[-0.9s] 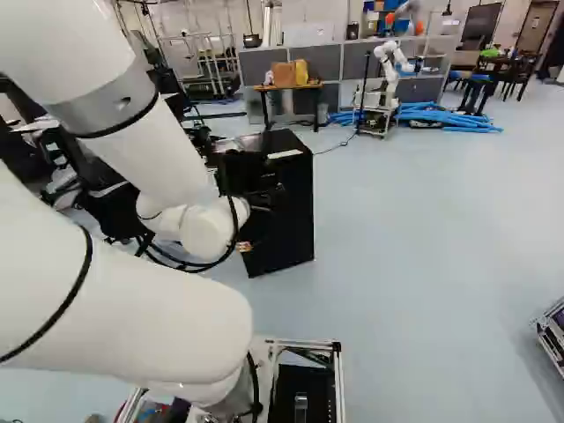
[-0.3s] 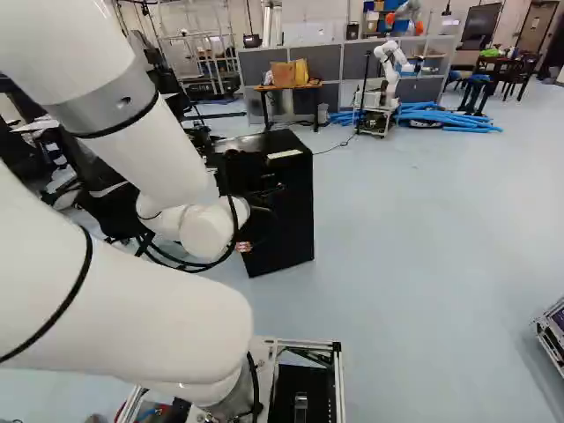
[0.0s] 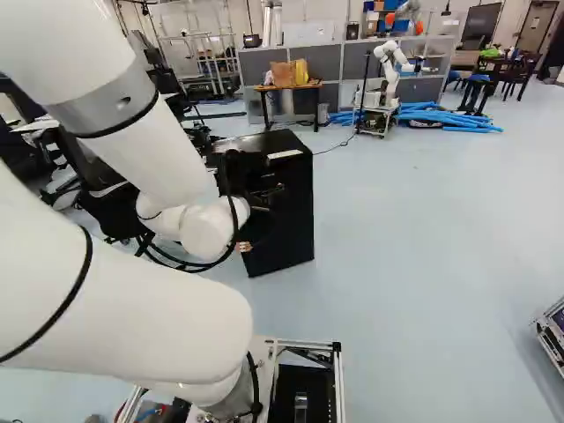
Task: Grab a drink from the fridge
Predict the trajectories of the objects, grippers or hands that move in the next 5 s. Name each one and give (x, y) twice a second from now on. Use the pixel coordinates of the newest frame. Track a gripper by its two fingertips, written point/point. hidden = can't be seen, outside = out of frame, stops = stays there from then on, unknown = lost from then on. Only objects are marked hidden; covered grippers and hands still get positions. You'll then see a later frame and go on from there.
black mini fridge door: (278, 212) (273, 213) (279, 216) (295, 218) (309, 220) (316, 221) stops
black gripper with orange fingertips: (282, 186)/(256, 174) (282, 186)/(256, 174) (282, 186)/(256, 174) (282, 186)/(255, 174) (282, 186)/(253, 174) (282, 186)/(250, 174) (280, 185)/(246, 171) (277, 182)/(241, 171) (274, 180)/(237, 170) (272, 179)/(234, 171) (272, 182)/(237, 174)

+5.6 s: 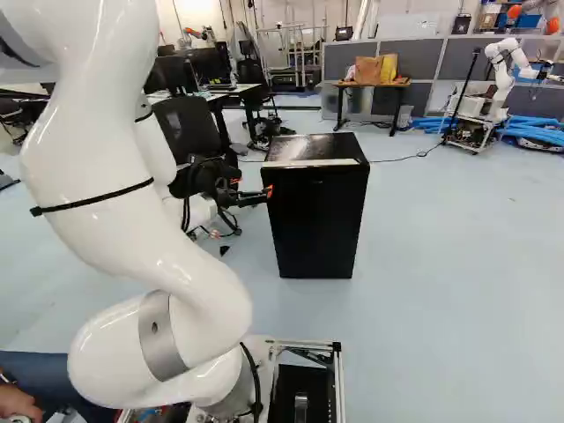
black gripper with orange fingertips: (272, 187)/(241, 179) (271, 189)/(244, 177) (270, 190)/(246, 178) (271, 192)/(249, 178) (273, 193)/(253, 179) (275, 191)/(256, 176) (278, 189)/(259, 173) (281, 187)/(261, 171) (283, 188)/(263, 172) (283, 190)/(263, 175) (283, 192)/(263, 177)

